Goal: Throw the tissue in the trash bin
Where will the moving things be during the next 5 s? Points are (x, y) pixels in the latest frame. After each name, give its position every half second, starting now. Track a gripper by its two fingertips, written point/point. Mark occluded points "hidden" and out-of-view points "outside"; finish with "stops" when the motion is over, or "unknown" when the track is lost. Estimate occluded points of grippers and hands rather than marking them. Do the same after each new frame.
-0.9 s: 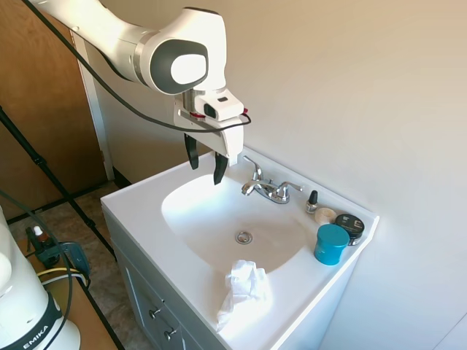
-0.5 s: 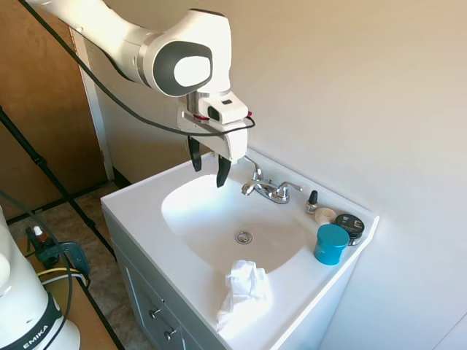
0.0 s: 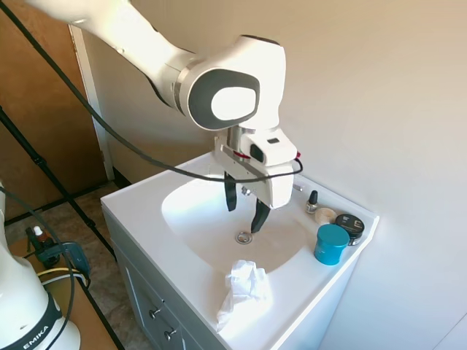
crumpled white tissue: (244, 295) (244, 295) (244, 295) (244, 297) (243, 299) (240, 294) (240, 270) (231, 204) (198, 150) (171, 111) (157, 113)
gripper: (255, 229)/(234, 208) (263, 265)/(241, 240) (261, 293)/(239, 265) (256, 295)/(235, 266) (248, 292)/(234, 273) (245, 285)/(238, 276) (248, 260)/(248, 260) (233, 186)/(233, 186) (210, 132)/(210, 132) (166, 101)/(166, 101) (156, 107)/(156, 107)

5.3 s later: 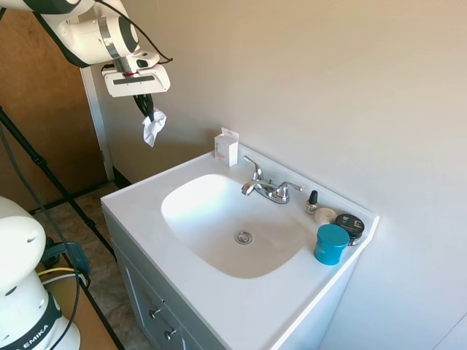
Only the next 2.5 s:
gripper: (151, 119)/(151, 119) (143, 123)/(143, 123) (146, 120)/(142, 120) (152, 118)/(139, 118) (165, 113)/(143, 113) (177, 117)/(157, 117)

